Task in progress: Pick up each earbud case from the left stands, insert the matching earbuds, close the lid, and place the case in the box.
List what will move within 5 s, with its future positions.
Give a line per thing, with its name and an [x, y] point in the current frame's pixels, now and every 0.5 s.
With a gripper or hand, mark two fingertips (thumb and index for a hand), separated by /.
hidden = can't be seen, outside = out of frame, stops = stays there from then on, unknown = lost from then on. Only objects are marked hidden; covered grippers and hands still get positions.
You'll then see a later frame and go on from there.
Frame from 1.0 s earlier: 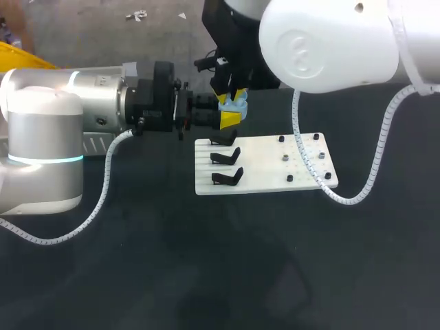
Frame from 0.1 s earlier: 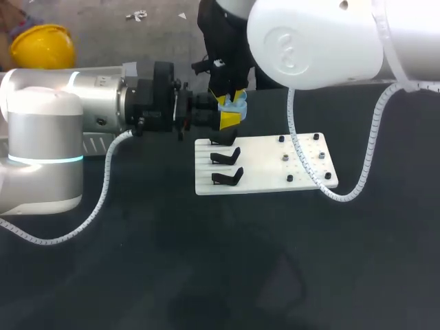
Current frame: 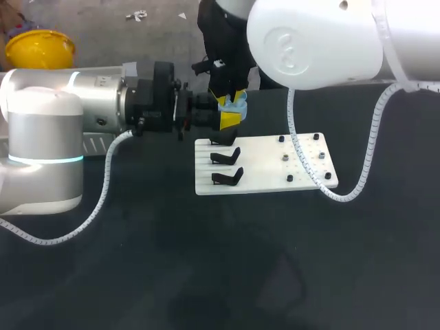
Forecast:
light blue earbud case: [233, 106] [233, 107] [233, 106] [234, 105] [234, 105] [234, 105] [234, 105] [219, 96] [201, 86] [184, 76] [111, 65]
human hand: outside outside outside outside outside outside [218, 16]/[208, 25] [220, 18]/[211, 28] [222, 20]/[216, 32] [225, 22]/[220, 36] [233, 21]/[228, 32]
robot's left gripper: [240, 108]/[240, 116] [240, 108]/[240, 116] [240, 108]/[240, 117] [241, 107]/[241, 115] [240, 107]/[240, 116] [240, 107]/[240, 116] [240, 107]/[240, 116] [240, 108]/[240, 116] [240, 107]/[240, 115] [190, 75]/[192, 83] [116, 64]/[120, 72]
robot's right gripper: [223, 102]/[231, 99] [225, 104]/[232, 101] [225, 105]/[232, 101] [222, 105]/[235, 98] [223, 94]/[238, 87] [235, 67]/[252, 63] [243, 83]/[258, 80] [243, 88]/[259, 85] [241, 82]/[260, 80] [255, 91]/[301, 97] [247, 110]/[291, 118]

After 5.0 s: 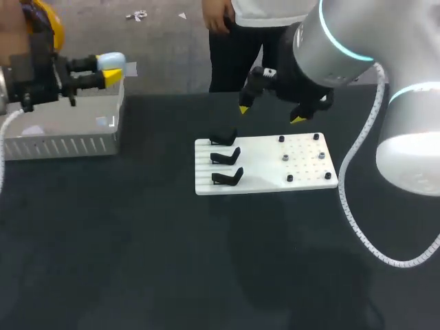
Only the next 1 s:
light blue earbud case: [111, 65] [81, 84] [80, 93]
human hand: [233, 21]/[228, 32] [238, 13]/[234, 24] [238, 12]/[233, 23]
robot's left gripper: [116, 64]/[120, 72] [85, 85]/[90, 91] [83, 95]/[88, 100]
robot's right gripper: [247, 110]/[291, 118] [234, 119]/[279, 129] [227, 124]/[271, 135]

